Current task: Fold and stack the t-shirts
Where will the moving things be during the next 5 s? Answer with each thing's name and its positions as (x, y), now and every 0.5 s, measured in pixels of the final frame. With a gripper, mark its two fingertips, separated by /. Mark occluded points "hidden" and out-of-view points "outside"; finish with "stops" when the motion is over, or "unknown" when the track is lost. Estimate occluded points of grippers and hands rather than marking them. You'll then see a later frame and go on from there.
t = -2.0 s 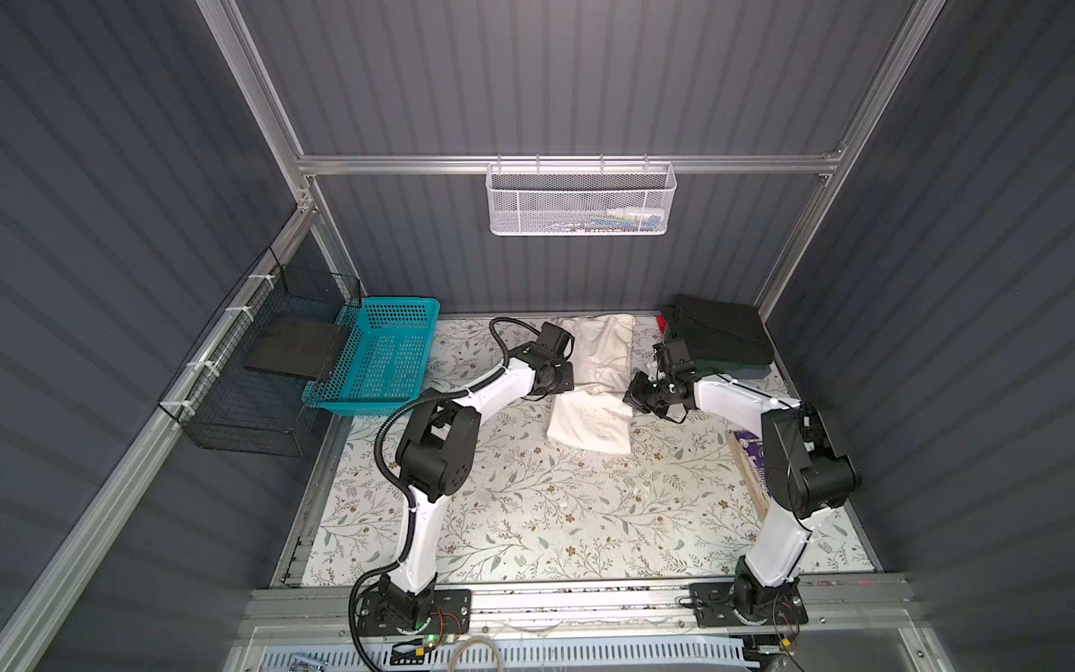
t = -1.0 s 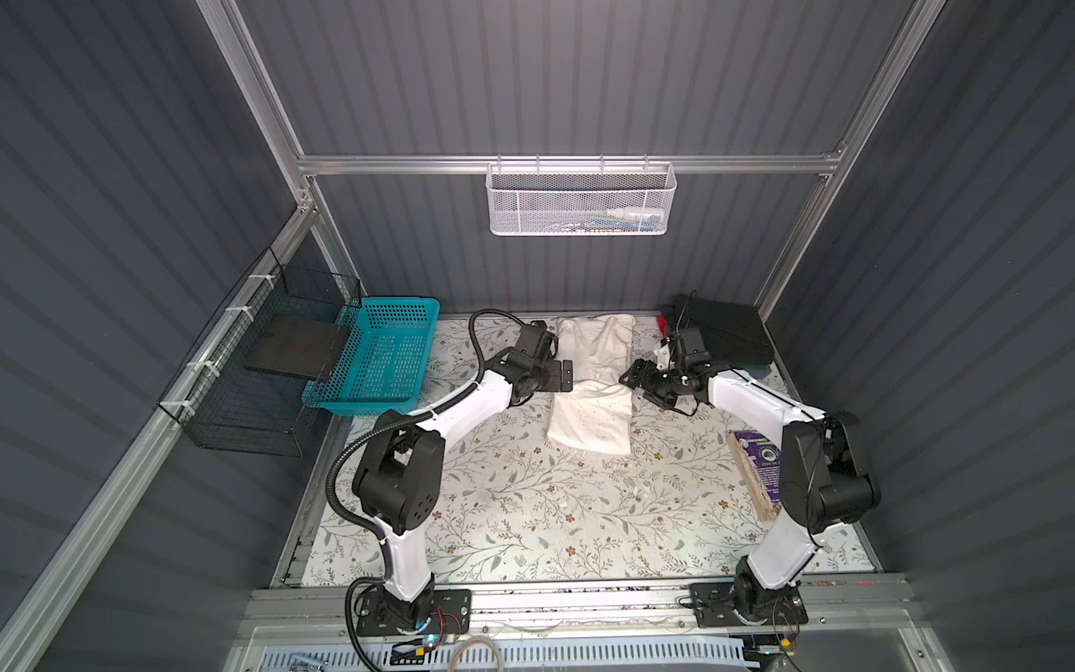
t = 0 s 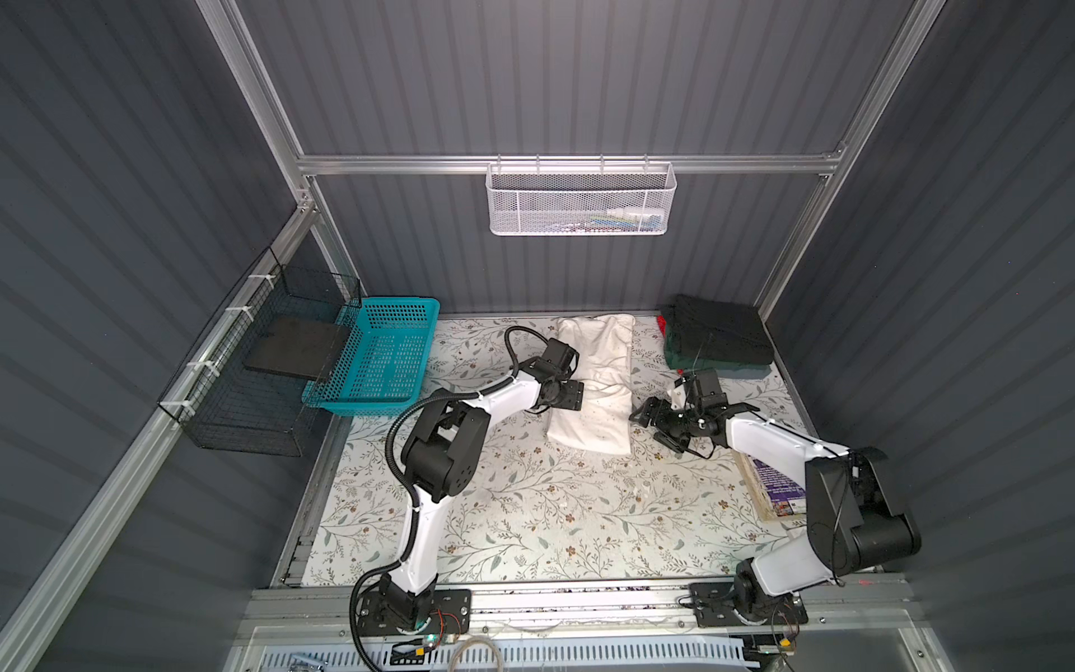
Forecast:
left gripper: (580, 408)/(583, 385) (582, 390)/(585, 366) (576, 387)/(579, 361) (568, 396)/(569, 369) (562, 403)/(564, 375) (556, 423)/(558, 395) (553, 443)/(554, 415) (559, 447)/(557, 423) (558, 447)/(557, 427) (555, 444)/(555, 432) (552, 444)/(552, 438)
right gripper: (632, 417)/(655, 437) (633, 418)/(656, 438) (622, 405)/(640, 420) (600, 390)/(614, 401) (580, 379)/(595, 389) (600, 391)/(618, 406) (617, 416)/(638, 432) (615, 445)/(629, 460) (614, 442)/(627, 456) (613, 441)/(623, 452) (614, 443)/(619, 450)

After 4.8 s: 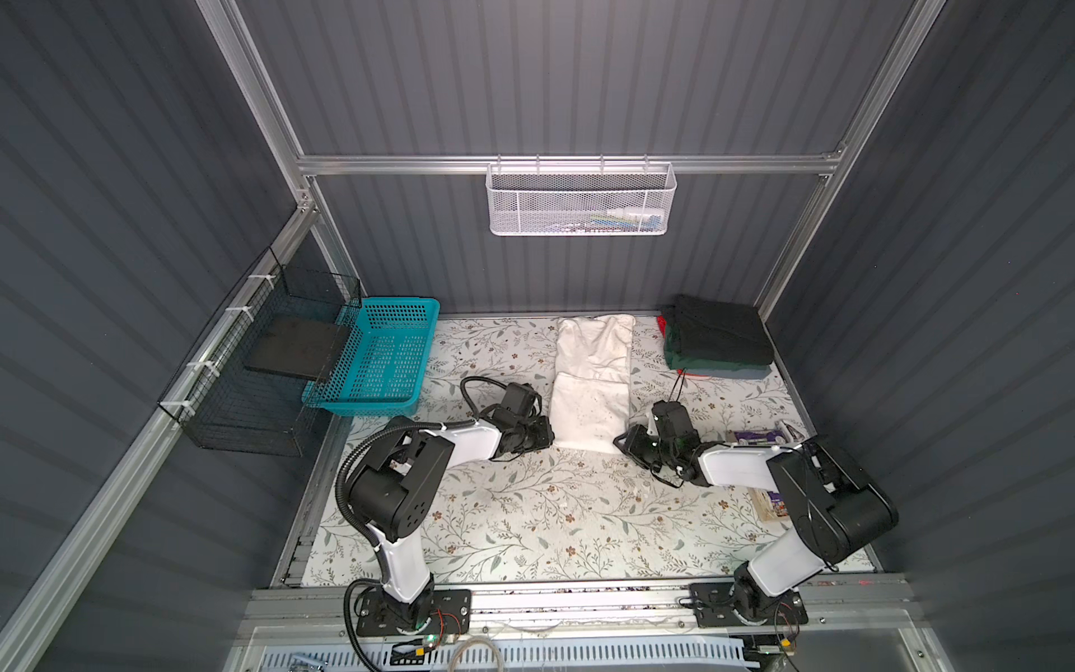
white t-shirt: (593, 383) (593, 383) (591, 388) (589, 394) (588, 403) (584, 418) stops
left gripper: (553, 444)/(553, 437) (551, 444)/(551, 438) (550, 448)/(550, 443) (548, 454)/(548, 449) (546, 460)/(546, 455) (549, 461)/(549, 456) (557, 443)/(557, 438) (558, 416)/(558, 411) (561, 399)/(561, 394) (566, 389)/(566, 384) (568, 390)/(568, 380)
right gripper: (613, 442)/(620, 450) (615, 444)/(618, 449) (616, 445)/(620, 450) (619, 446)/(622, 451) (621, 447)/(624, 452) (619, 450)/(622, 455) (622, 439)/(625, 445) (622, 418)/(625, 423) (621, 402)/(625, 407) (618, 391)/(622, 395) (615, 385)/(621, 389)

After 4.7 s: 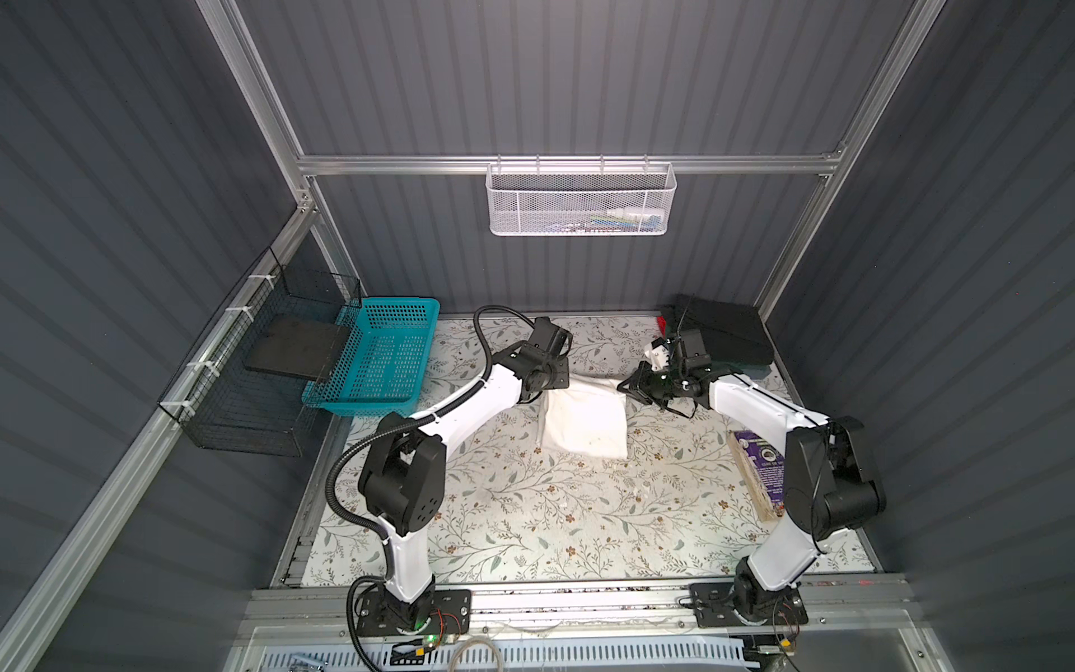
left gripper: (568, 385)/(568, 380) (568, 394)/(568, 381) (568, 403)/(569, 382) (566, 415)/(568, 389) (556, 436)/(559, 413) (551, 442)/(554, 418) (552, 428)/(554, 401) (548, 411)/(547, 382) (542, 413)/(539, 384) (538, 421)/(534, 392) (532, 423)/(527, 396)
right gripper: (616, 386)/(620, 390) (615, 383)/(622, 389) (613, 380)/(623, 389) (610, 380)/(623, 391) (603, 386)/(616, 398) (602, 380)/(618, 394) (605, 387)/(631, 406) (607, 403)/(632, 421) (599, 409)/(621, 423) (596, 411)/(614, 420) (600, 410)/(609, 416)

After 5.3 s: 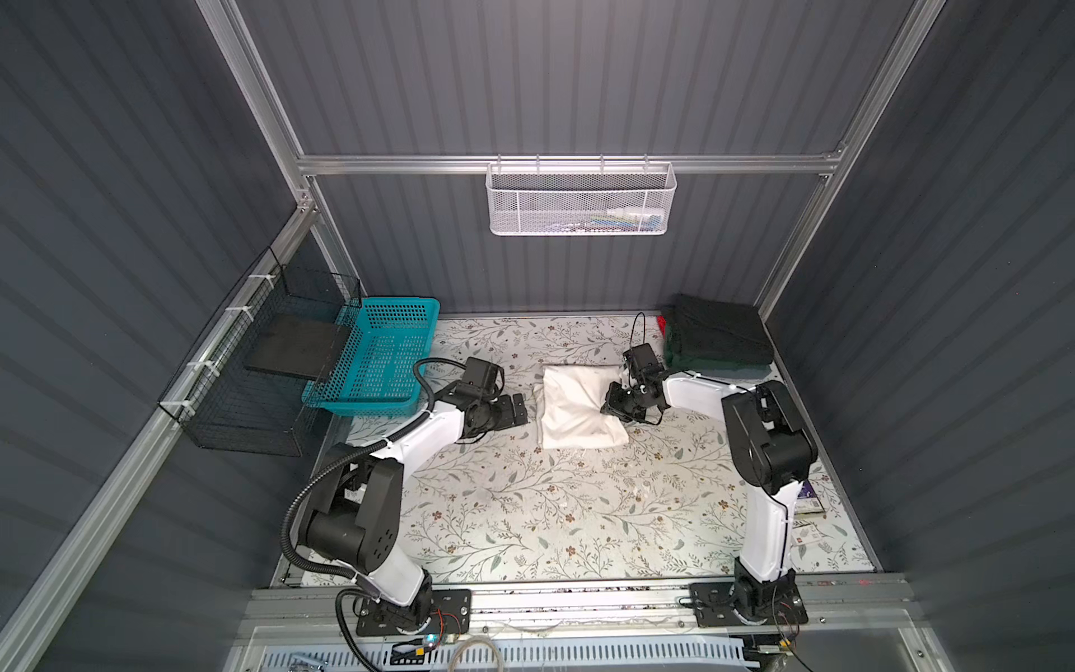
white t-shirt: (581, 407) (588, 404) (606, 384) (629, 357) (658, 325) (679, 297) (708, 295) (714, 309) stops
left gripper: (527, 422)/(522, 395) (526, 420)/(521, 393) (526, 421)/(521, 394) (526, 421)/(521, 395) (527, 420)/(522, 393) (528, 420)/(523, 393) (532, 416)/(525, 389) (532, 412)/(526, 387) (494, 413)/(487, 388) (469, 437)/(466, 411) (465, 437)/(463, 410)
right gripper: (601, 408)/(606, 413) (608, 402)/(612, 405) (620, 377)/(623, 381) (634, 345)/(637, 350) (655, 315)/(657, 320) (682, 291)/(684, 296) (723, 291)/(724, 296) (720, 311)/(727, 320) (723, 374)/(736, 389) (711, 408)/(727, 425) (703, 414)/(717, 432)

